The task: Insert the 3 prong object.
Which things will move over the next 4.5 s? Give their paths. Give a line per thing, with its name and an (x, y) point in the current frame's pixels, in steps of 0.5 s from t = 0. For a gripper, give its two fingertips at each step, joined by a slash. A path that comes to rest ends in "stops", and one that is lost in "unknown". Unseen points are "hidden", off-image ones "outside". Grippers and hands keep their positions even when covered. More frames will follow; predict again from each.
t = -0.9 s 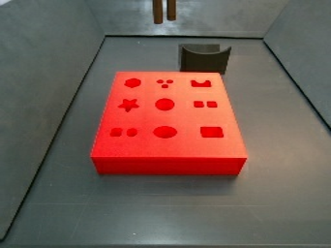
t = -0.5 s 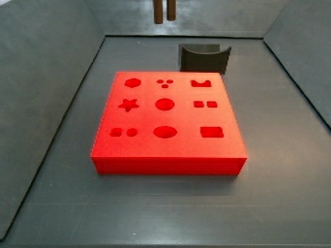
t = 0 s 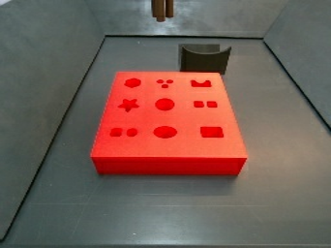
brown three-prong peg: (162, 6) (162, 7) (163, 11) (175, 27) (177, 35) (172, 43) (167, 50) (165, 56) (164, 60) (163, 65)
robot gripper: outside outside outside (168, 21)/(189, 18) (169, 32)/(191, 26) (164, 40)/(185, 34) (158, 48)/(180, 42) (156, 54)/(178, 48) (155, 59)/(176, 54) (154, 65)/(175, 59)

